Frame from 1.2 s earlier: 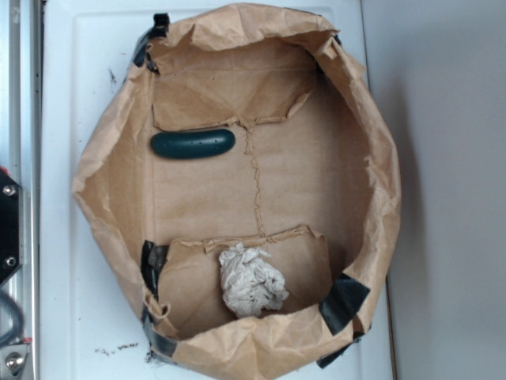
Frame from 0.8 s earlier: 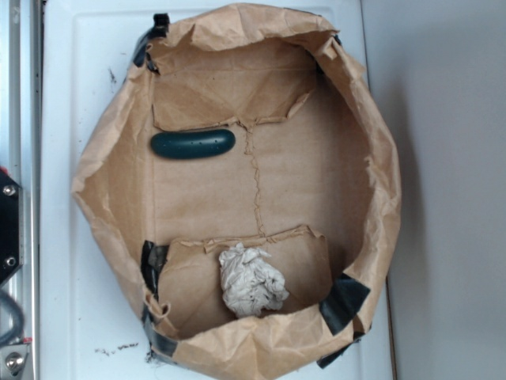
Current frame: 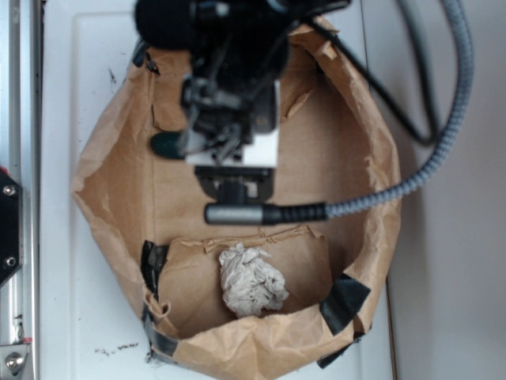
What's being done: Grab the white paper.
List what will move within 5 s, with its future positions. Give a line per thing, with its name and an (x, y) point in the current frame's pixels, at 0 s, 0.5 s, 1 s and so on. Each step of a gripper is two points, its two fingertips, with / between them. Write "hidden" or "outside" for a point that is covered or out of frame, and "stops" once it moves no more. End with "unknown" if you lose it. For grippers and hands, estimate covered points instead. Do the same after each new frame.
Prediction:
crumpled white paper: (252, 281) (252, 281) (252, 281) (254, 282) (255, 284) (255, 284) (255, 284) (255, 284) (255, 284) (247, 289) (241, 292)
black robot gripper: (235, 192)/(239, 91) (259, 207)/(262, 134) (249, 269)/(261, 208) (244, 300)/(262, 248) (245, 302)/(266, 255) (235, 302)/(258, 254) (217, 299)/(239, 244) (213, 260)/(233, 202) (231, 259)/(250, 201) (249, 305)/(269, 253) (253, 314)/(270, 273)

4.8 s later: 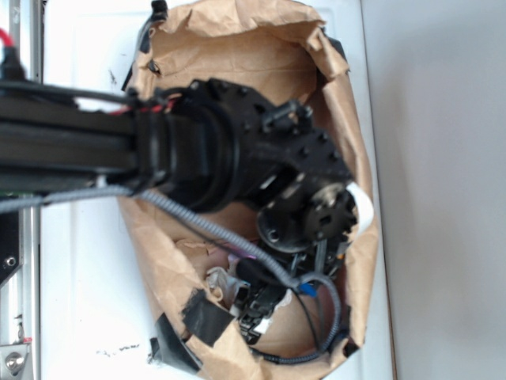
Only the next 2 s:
crumpled white paper: (240, 293) (243, 292) (233, 288) (217, 210) (212, 124)
black robot gripper: (253, 316)/(274, 268) (254, 311)/(266, 282) (244, 306)/(255, 283) (229, 226)/(236, 202) (235, 140)/(236, 116)

